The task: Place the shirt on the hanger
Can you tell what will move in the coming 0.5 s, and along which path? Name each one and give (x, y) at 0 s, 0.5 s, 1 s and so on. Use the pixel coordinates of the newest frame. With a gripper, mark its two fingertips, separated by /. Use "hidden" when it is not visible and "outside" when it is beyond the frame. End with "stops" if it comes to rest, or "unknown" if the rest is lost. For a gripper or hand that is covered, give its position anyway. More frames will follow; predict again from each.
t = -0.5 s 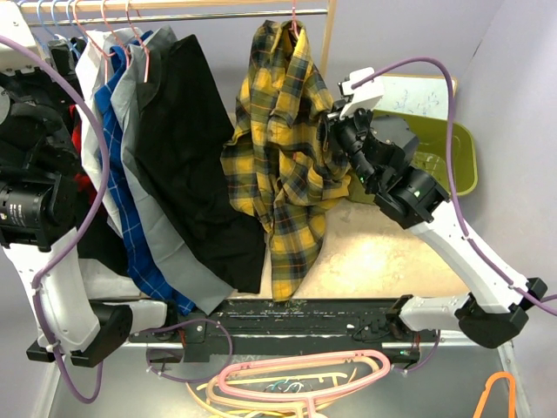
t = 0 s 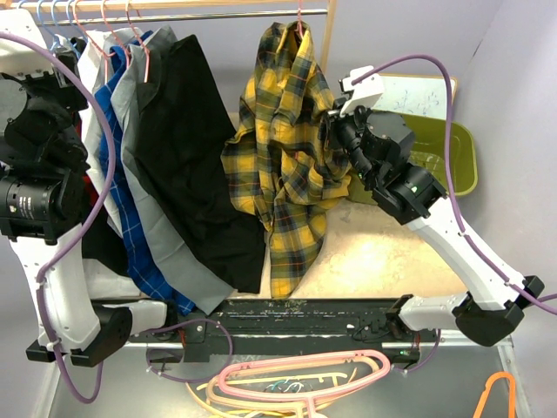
pink plastic hanger: (298, 50) (294, 65)
robot's left gripper: outside/(44, 74) outside/(44, 87)
robot's right gripper: (328, 110)/(328, 110) (317, 123)/(327, 121)

